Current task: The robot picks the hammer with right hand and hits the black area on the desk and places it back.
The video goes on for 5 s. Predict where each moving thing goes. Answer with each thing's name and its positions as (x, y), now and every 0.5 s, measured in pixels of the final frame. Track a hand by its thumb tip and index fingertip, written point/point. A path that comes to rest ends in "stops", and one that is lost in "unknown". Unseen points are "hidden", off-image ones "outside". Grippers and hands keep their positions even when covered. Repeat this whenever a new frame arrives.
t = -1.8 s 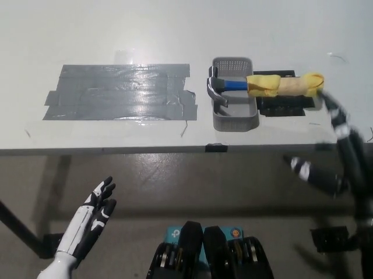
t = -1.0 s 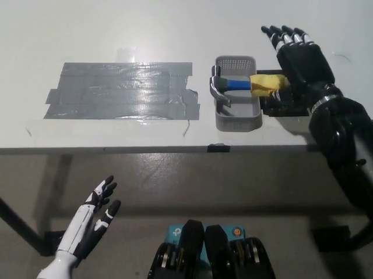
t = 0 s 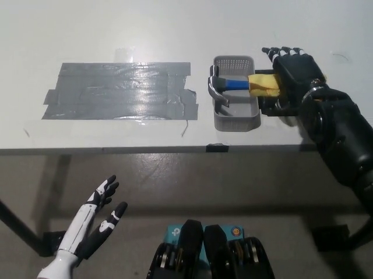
claw hammer with yellow-wrapped blue handle: (266, 85) (266, 85) (271, 79) (276, 77) (284, 90) (294, 81) (313, 19) hidden hidden (343, 50) (345, 50)
left robot hand: (125, 203)/(114, 176) (125, 203)/(114, 175) (125, 200)/(115, 173) (124, 198)/(116, 172) (124, 198)/(117, 173) (126, 198)/(119, 172) (127, 198)/(120, 171) (128, 197)/(120, 168) stops
right robot hand: (276, 103)/(263, 49) (274, 105)/(261, 55) (280, 96)/(268, 52) (286, 93)/(277, 55) (289, 110)/(291, 76) (293, 101)/(301, 73) (306, 37)/(291, 35) (343, 22)/(321, 4) (351, 62)/(321, 42) (358, 85)/(323, 68) (361, 86)/(326, 72)

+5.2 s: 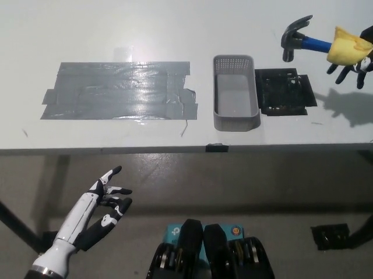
claw hammer with yellow-wrapped blue handle: (346, 49) (346, 40) (333, 31) (326, 109) (333, 95) (332, 31) (332, 97) (332, 110) stops
left robot hand: (131, 199)/(121, 167) (130, 199)/(121, 168) (131, 200)/(122, 169) (129, 199)/(122, 169) (129, 202)/(123, 174) (128, 205)/(122, 177) (129, 210)/(123, 184) (127, 210)/(123, 186) (121, 204)/(117, 175) (125, 189)/(122, 162) (130, 172)/(128, 146)
right robot hand: (360, 87)/(328, 73) (360, 77)/(325, 63) (339, 74)/(312, 51) (321, 134)/(328, 100) (346, 121)/(336, 83) (340, 59)/(337, 19) (334, 111)/(329, 75) (326, 95)/(329, 50) (313, 40)/(343, 8) (285, 122)/(307, 79) (265, 186)/(285, 121)

